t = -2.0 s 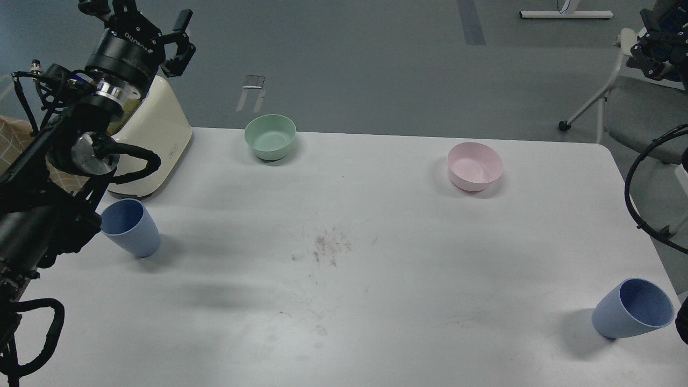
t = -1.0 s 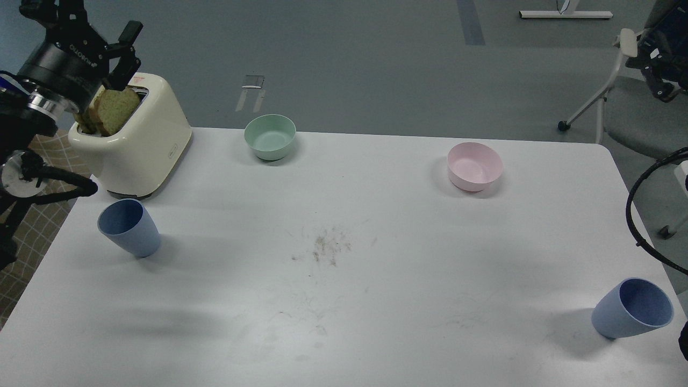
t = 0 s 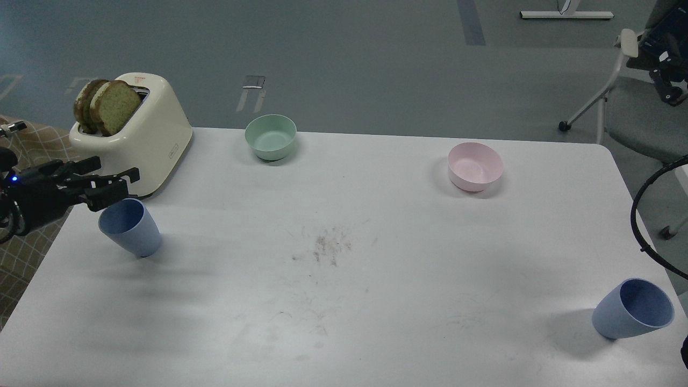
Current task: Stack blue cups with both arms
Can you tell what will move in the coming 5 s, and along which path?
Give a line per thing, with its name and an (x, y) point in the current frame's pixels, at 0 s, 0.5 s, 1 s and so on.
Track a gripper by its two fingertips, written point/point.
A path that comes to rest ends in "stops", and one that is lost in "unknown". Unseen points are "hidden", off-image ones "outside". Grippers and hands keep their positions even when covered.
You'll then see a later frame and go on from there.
blue cup: (131, 228) (131, 228) (131, 228) (193, 204) (256, 180) (323, 171) (356, 214) (363, 229) (358, 227) stops
robot's left gripper: (135, 173)/(101, 163) (119, 199)/(92, 193) (110, 208)/(108, 208) (111, 202)/(111, 202) (158, 136)/(158, 136) (320, 145)/(320, 145) (362, 195)/(362, 195) (361, 203)/(359, 200) (364, 199)/(347, 174) (356, 73)/(327, 77) outside
robot's right gripper: outside/(673, 33) outside/(674, 28) outside/(674, 27) outside/(678, 26) outside outside outside outside outside outside (674, 146)/outside

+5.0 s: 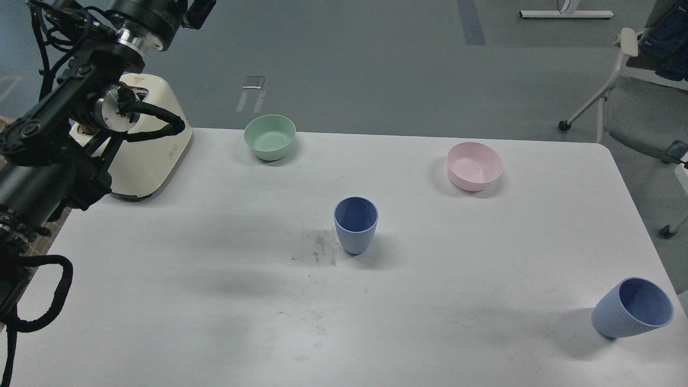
blue cup: (631, 309) (631, 309) (631, 309) (631, 309) (624, 307) (613, 161) (460, 105) (371, 150) (357, 179) (356, 199) (357, 205)
robot's left gripper: outside outside/(212, 2) outside/(217, 4) outside/(221, 6) outside/(219, 4) outside/(226, 1) stops
robot's right gripper: (676, 141)/outside (658, 234)/outside (661, 298)/outside (658, 296)/(671, 298) (653, 302)/(653, 302) (659, 168)/(659, 168) (463, 84)/(463, 84) (382, 139)/(382, 139) (373, 164)/(373, 164) (372, 183)/(372, 183) (366, 190)/(379, 180)

